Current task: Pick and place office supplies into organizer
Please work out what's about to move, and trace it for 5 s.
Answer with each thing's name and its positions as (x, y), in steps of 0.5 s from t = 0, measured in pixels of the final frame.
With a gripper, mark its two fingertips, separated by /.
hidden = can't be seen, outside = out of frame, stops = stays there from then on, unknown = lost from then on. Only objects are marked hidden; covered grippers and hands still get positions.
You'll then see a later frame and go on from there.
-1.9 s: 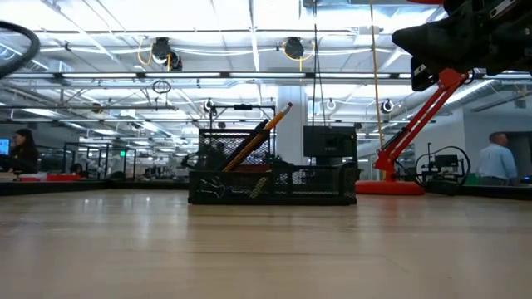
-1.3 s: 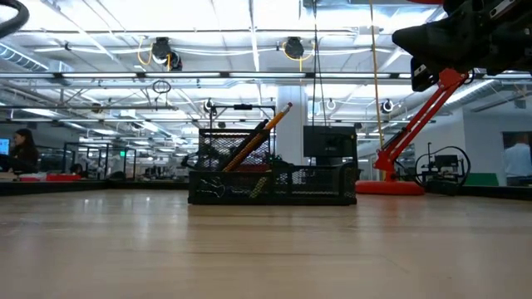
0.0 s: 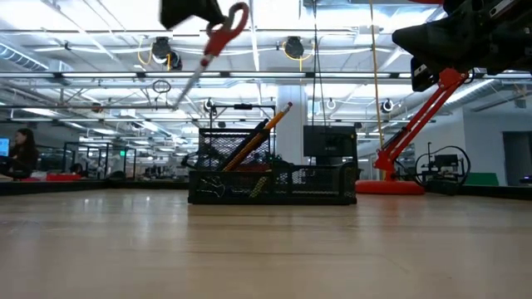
red-handled scissors: (214, 50) (242, 80) (249, 111) (247, 122) (250, 125) (253, 128) stops
robot's left gripper: (219, 22)/(219, 24) (249, 46)/(250, 47) (251, 88)/(251, 90) (248, 99)/(248, 100) (249, 102)/(249, 105) (250, 79)/(251, 98) outside outside outside outside (121, 59)/(120, 59)
robot's right gripper: (391, 43)/(391, 43) (391, 43)/(391, 43) (391, 42)/(391, 43) (391, 43)/(391, 43) (391, 43)/(391, 43) (391, 43)/(391, 43) (393, 49)/(393, 49) (393, 47)/(393, 47) (394, 34)/(394, 34) (418, 49)/(418, 49) (425, 48)/(423, 49)

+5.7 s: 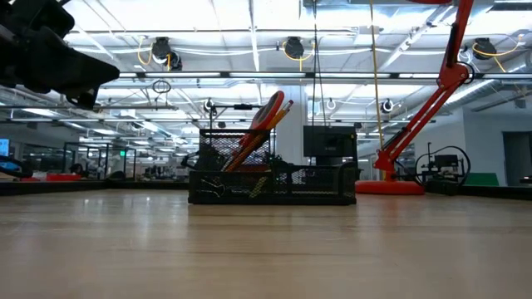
pink sticky note pad: hidden hidden hidden hidden hidden hidden hidden hidden (524, 192) (505, 148) (381, 72)
robot's left gripper: (117, 71)/(114, 69) (117, 72)/(114, 69) (117, 70)/(114, 67) (116, 76)/(113, 74) (116, 76)/(113, 73) (115, 81)/(112, 78) stops
robot's right gripper: outside outside outside outside outside outside outside outside outside outside (389, 63)/(389, 63)

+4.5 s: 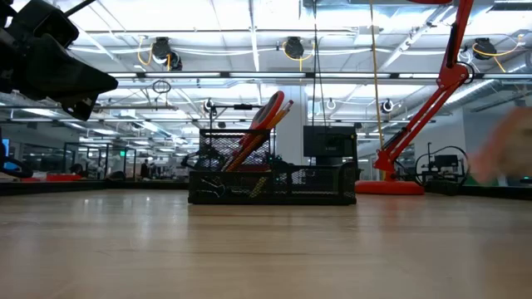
pink sticky note pad: (505, 148) (381, 72) (327, 86) (324, 119) (319, 145) (315, 160) (313, 176) (313, 190) stops
robot's left gripper: (115, 82)/(112, 80) (114, 82)/(112, 79) (113, 88)/(111, 85) (113, 91)/(110, 89) (112, 91)/(109, 89) (111, 92)/(108, 90) (111, 93)/(108, 90) (111, 93)/(108, 90) (111, 92)/(108, 90) (106, 95)/(103, 93) (91, 43)/(85, 42)
robot's right gripper: outside (389, 63)/(389, 63) (330, 78)/(330, 78) (321, 114)/(321, 114) (318, 139)/(318, 139) (308, 157)/(308, 157) (299, 171)/(299, 171) (299, 197)/(299, 196) (301, 191)/(297, 179) (310, 116)/(304, 112) (296, 75)/(296, 75)

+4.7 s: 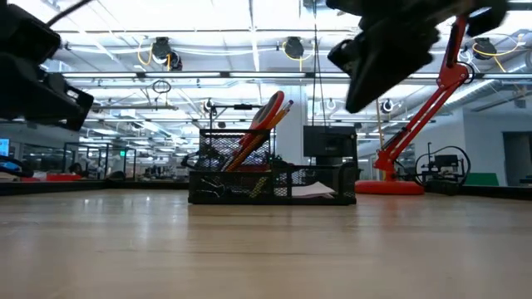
robot's left gripper: (79, 109)/(74, 107) (141, 4)/(137, 5) outside outside (98, 8)/(98, 8) (102, 39)/(102, 39) (95, 47)/(95, 47) (83, 44)/(83, 44) (92, 49)/(88, 47) stops
robot's right gripper: (343, 120)/(341, 120) (274, 22)/(274, 22) outside outside (422, 21)/(422, 21) (437, 32)/(437, 32) (435, 68)/(435, 68) stops

